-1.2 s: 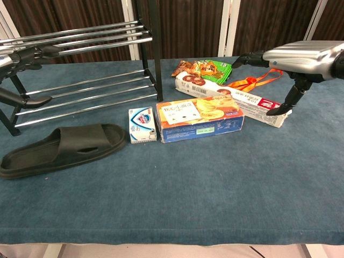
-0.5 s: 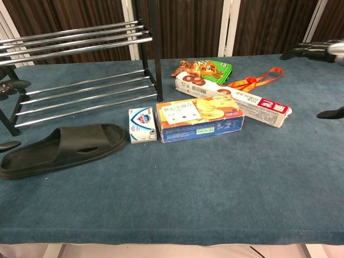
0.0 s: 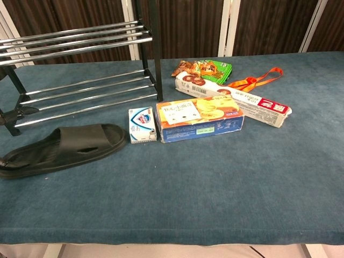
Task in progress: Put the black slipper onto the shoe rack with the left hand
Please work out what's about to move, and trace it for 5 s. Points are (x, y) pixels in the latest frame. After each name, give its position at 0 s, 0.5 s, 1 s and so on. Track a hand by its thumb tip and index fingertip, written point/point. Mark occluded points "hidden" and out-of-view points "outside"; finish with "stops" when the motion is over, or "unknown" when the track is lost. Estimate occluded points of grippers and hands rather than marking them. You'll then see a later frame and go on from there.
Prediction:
black slipper: (64, 149) (64, 149) (64, 147) (73, 145) (84, 135) (79, 107) (78, 94) (76, 80) (71, 86) (75, 96) (84, 96)
white and blue soap box: (142, 125) (142, 125) (142, 125) (145, 125) (151, 123) (157, 114) stops
orange and blue cookie box: (199, 118) (199, 118) (199, 118) (204, 117) (211, 115) (215, 114) stops
metal shoe rack: (81, 66) (81, 66) (81, 66) (81, 66) (81, 66) (81, 66) (81, 66) (80, 66) (77, 66) (74, 66) (74, 66)
left robot hand: (6, 163)/(38, 110) (35, 168)/(45, 119) (38, 171)/(43, 127) (43, 165)/(50, 128) (49, 148)/(56, 123) (43, 113)/(45, 102) (46, 104)/(44, 91) (54, 92)/(48, 81) (54, 98)/(43, 81) (60, 109)/(42, 79) (70, 102)/(49, 80)

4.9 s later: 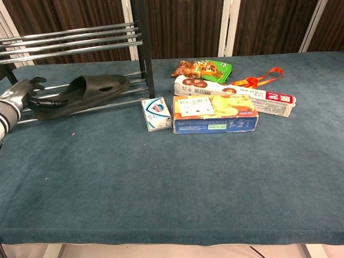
black slipper: (82, 97) (92, 95) (105, 94) (114, 98) (121, 98) (121, 98) (121, 98) (121, 95) (119, 91) (118, 86) (118, 86)
left robot hand: (67, 102)/(46, 80) (79, 100)/(60, 82) (92, 106)/(80, 81) (105, 125)/(101, 88) (116, 123)/(116, 81) (111, 130)/(118, 87) (123, 148)/(142, 121) (119, 137)/(134, 113) (121, 125)/(136, 103) (122, 110)/(135, 90) (104, 114)/(119, 89)

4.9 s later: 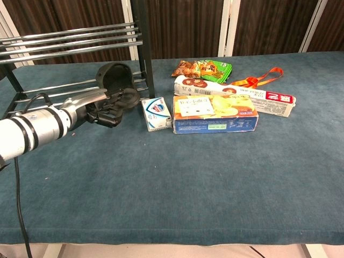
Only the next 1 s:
left robot hand: (121, 111)/(134, 91) (32, 124)/(56, 81) outside

